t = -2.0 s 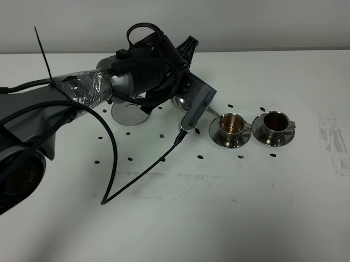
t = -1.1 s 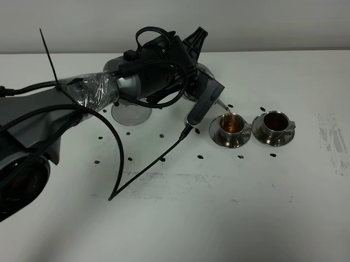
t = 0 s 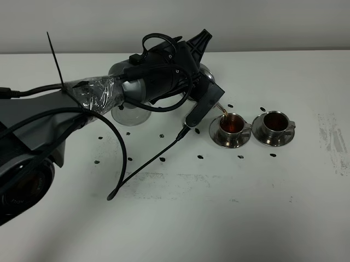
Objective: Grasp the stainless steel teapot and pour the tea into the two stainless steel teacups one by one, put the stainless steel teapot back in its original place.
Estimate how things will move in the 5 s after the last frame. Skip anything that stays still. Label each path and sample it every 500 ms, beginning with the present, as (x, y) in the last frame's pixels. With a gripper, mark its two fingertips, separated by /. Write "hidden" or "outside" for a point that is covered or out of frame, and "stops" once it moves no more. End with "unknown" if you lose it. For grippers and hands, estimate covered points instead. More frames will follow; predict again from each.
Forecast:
stainless steel teapot: (196, 85) (198, 84) (198, 83) (198, 85) (199, 87) (197, 95) (201, 101) (213, 139) (214, 154) (187, 121) (148, 93)
black robot gripper: (180, 71)/(178, 76) (182, 70)/(180, 75) (182, 69)/(180, 74) (182, 72)/(179, 77) (181, 75)/(179, 80) (175, 88)/(174, 93) (174, 101)/(174, 107) (187, 140)/(188, 146) (189, 155)/(190, 162) (162, 126)/(165, 132) (127, 103)/(132, 107)

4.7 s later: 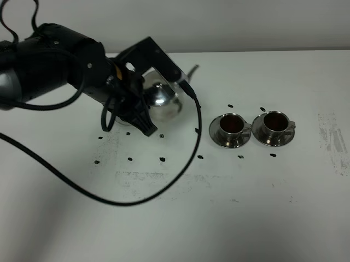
stainless steel teapot: (162, 95) (140, 92) (124, 92) (128, 96) stops
black robot gripper: (138, 104)/(142, 109) (121, 103)/(126, 106) (108, 105)/(114, 107) (112, 107)/(118, 110) (113, 109)/(119, 111) (113, 109)/(121, 112) (98, 89)/(110, 92) (79, 64)/(96, 66) (50, 80)/(67, 82) (14, 141)/(26, 143) outside

